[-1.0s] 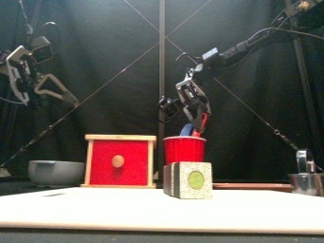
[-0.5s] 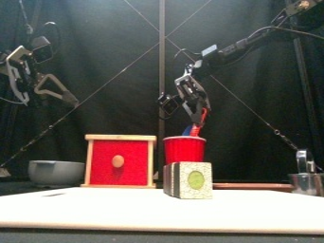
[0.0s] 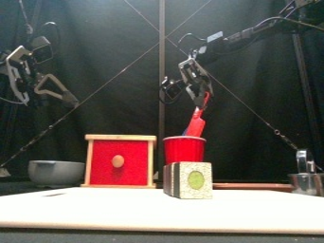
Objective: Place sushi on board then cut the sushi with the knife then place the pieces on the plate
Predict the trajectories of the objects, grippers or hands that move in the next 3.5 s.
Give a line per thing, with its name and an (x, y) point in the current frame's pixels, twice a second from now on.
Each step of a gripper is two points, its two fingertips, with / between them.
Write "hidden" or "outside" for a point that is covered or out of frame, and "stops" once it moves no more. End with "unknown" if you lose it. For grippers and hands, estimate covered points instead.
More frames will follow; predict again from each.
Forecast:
red plastic knife: (195, 126) (193, 111) (200, 83) (200, 64) (205, 73) (196, 79) (185, 82) (185, 82)
robot's left gripper: (72, 98)/(72, 97) (72, 98)/(72, 97) (72, 98)/(72, 97) (77, 90)/(77, 89) (86, 63)/(85, 60) (101, 57)/(91, 36) (116, 55)/(105, 32) (142, 81)/(136, 60)
robot's right gripper: (198, 106)/(199, 107) (201, 87)/(202, 89) (211, 58)/(211, 60) (219, 41)/(220, 43) (238, 49)/(237, 52) (234, 55)/(232, 57) (227, 63)/(226, 66) (226, 63)/(225, 65)

